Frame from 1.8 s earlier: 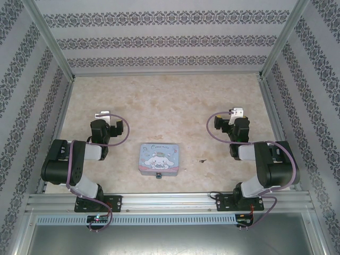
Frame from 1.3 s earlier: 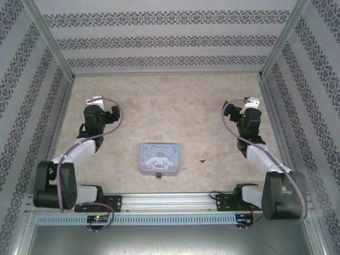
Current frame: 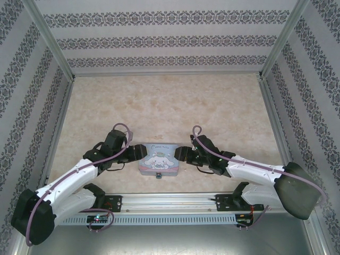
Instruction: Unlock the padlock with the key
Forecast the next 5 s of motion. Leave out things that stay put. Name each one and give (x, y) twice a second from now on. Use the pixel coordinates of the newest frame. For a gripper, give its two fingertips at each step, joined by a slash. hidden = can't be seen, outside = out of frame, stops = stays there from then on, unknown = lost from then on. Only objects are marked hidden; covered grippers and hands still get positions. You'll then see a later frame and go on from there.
blue cartoon tin box: (159, 159) (162, 150) (167, 134) stops
small blue padlock: (159, 176) (162, 166) (167, 150) stops
small keys on a ring: hidden hidden (201, 161) (201, 161) (201, 161) (201, 161) (201, 161) hidden hidden hidden (194, 151)
robot's left gripper: (136, 155)/(146, 152) (144, 151)/(152, 148) (150, 131)/(159, 129) (150, 130)/(163, 126) (141, 123)/(155, 117) (153, 132)/(168, 129) (159, 135)/(174, 132) (161, 135)/(176, 132) stops
robot's right gripper: (175, 153)/(183, 156) (176, 144)/(180, 146) (180, 125)/(184, 127) (175, 122)/(187, 130) (193, 122)/(200, 129) (194, 146)/(202, 150) (192, 157)/(201, 159) (192, 161)/(202, 160) (197, 163)/(204, 162) (199, 161)/(199, 161) (196, 153)/(197, 153)

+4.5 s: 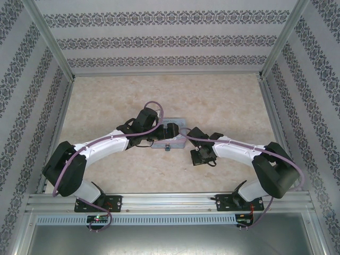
small keys on a ring: hidden (194, 151) hidden (180, 137) (180, 137) (180, 136) (179, 136) (179, 128) (182, 119) stops
robot's left gripper: (163, 135)/(178, 132) (163, 134)/(178, 131) (170, 133)/(179, 130) (176, 134)/(181, 131) (178, 134)/(182, 132) (179, 133)/(181, 132) (180, 132)/(180, 132) (179, 123)/(179, 123) (182, 115)/(182, 115) stops
robot's right gripper: (199, 161)/(199, 161) (196, 153)/(197, 153) (189, 145)/(189, 145) (182, 138)/(182, 138) (182, 138)/(182, 139) (181, 139)/(182, 139) (180, 137)/(185, 138) (187, 118)/(192, 122) (182, 115)/(185, 119) stops

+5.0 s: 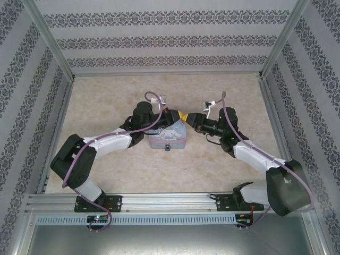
small keys on a ring: (183, 120) (181, 120) (180, 120) (182, 127) (183, 132) (184, 131) (183, 131) (183, 130) (182, 123) (179, 116) (178, 113)
robot's left gripper: (182, 115)/(182, 115) (182, 114)/(182, 114) (182, 114)/(182, 114) (175, 113)/(181, 107) (175, 120)/(179, 113) (180, 127)/(184, 121) (182, 126)/(184, 123) (184, 124)/(184, 124) (182, 119)/(182, 119) (179, 110)/(179, 110) (178, 104)/(178, 104)
robot's right gripper: (183, 118)/(185, 120) (183, 121)/(184, 123) (181, 120)/(181, 121) (185, 126)/(185, 126) (185, 128)/(185, 128) (185, 126)/(185, 126) (184, 128)/(184, 128) (184, 129)/(186, 128) (193, 115)/(209, 117) (190, 111)/(194, 119) (187, 109)/(189, 117)

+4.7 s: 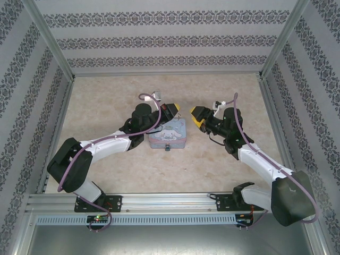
robot's left gripper: (178, 106)/(178, 106) (178, 104)/(178, 104) (177, 105)/(177, 105) (177, 105)/(177, 105) (176, 106)/(177, 106) (176, 106)/(176, 106) (169, 114)/(176, 107) (172, 117)/(175, 113) (175, 118)/(177, 115) stops
robot's right gripper: (190, 111)/(192, 117) (185, 111)/(186, 120) (186, 110)/(185, 121) (180, 108)/(178, 118) (179, 109)/(178, 114) (178, 110)/(178, 111) (181, 114)/(181, 115) (182, 116)/(182, 117) stops

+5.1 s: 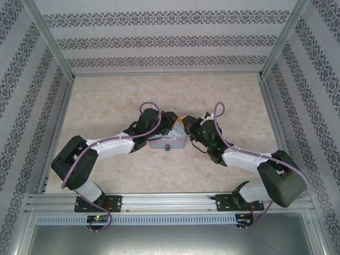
small keys on a ring: (179, 119) (180, 119) (181, 123) (176, 113) (177, 112) (178, 111) (179, 111) (178, 110) (178, 111) (180, 115) (181, 117)
robot's left gripper: (178, 118)/(179, 117) (178, 117)/(178, 117) (178, 117)/(178, 117) (175, 107)/(175, 107) (177, 105)/(177, 105) (178, 104)/(178, 104) (177, 104)/(177, 104) (177, 104)/(177, 104) (178, 105)/(178, 105) (173, 110)/(176, 105) (155, 126)/(165, 121)
robot's right gripper: (181, 118)/(181, 118) (182, 118)/(182, 118) (185, 116)/(186, 123) (200, 111)/(202, 118) (185, 106)/(187, 109) (179, 108)/(180, 110) (179, 107)/(180, 109) (178, 109)/(179, 110) (179, 110)/(179, 110) (181, 113)/(181, 113) (182, 115)/(182, 115)

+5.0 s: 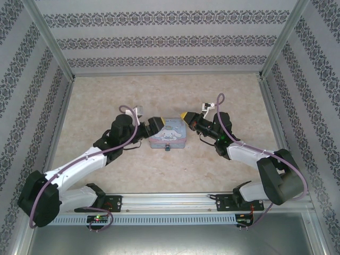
small keys on a ring: (181, 117) (178, 122) (177, 124) (177, 126) stops
robot's left gripper: (154, 126)/(164, 122) (154, 155)/(164, 155) (160, 149)/(168, 151) (161, 148)/(170, 150) (163, 149)/(170, 150) (166, 146)/(173, 147) (171, 146)/(177, 147) (171, 143)/(178, 142) (172, 144)/(177, 142) (171, 145)/(176, 143) (173, 143)/(178, 141)
robot's right gripper: (182, 115)/(182, 115) (178, 120)/(179, 120) (178, 122)/(178, 122) stops

